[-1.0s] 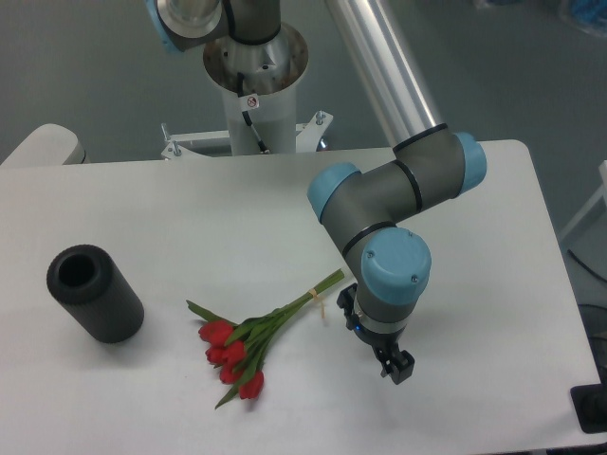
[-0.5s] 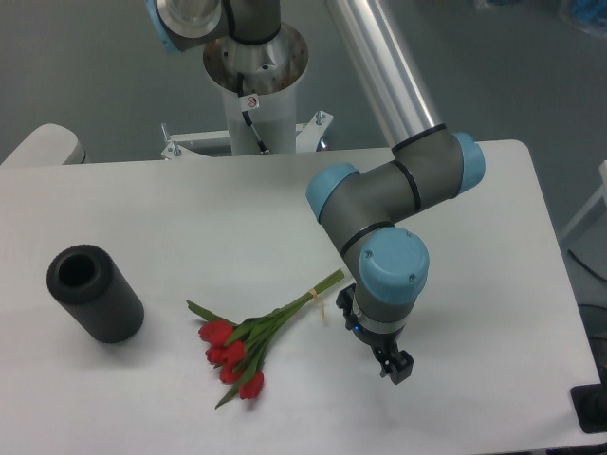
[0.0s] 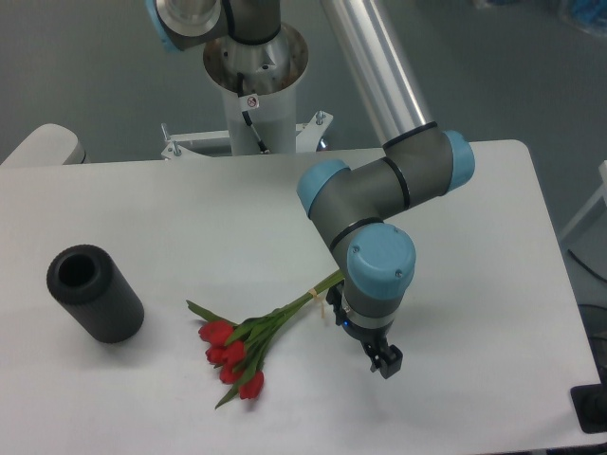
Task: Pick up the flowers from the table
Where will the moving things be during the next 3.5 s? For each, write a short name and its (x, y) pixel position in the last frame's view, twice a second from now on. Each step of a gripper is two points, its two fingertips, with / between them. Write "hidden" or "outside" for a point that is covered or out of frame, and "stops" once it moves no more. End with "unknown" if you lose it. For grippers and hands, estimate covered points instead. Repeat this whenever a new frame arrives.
bunch of red tulips: (255, 339) (255, 339) (255, 339) (261, 342) (267, 344) (284, 354) (307, 370) (321, 384)
gripper: (376, 366)/(343, 322) (345, 341)/(316, 298) (308, 317)/(277, 279) (296, 317)/(277, 294) (295, 315)/(292, 311) (319, 321)/(315, 317) (347, 341)/(342, 336) (356, 350)/(351, 345)

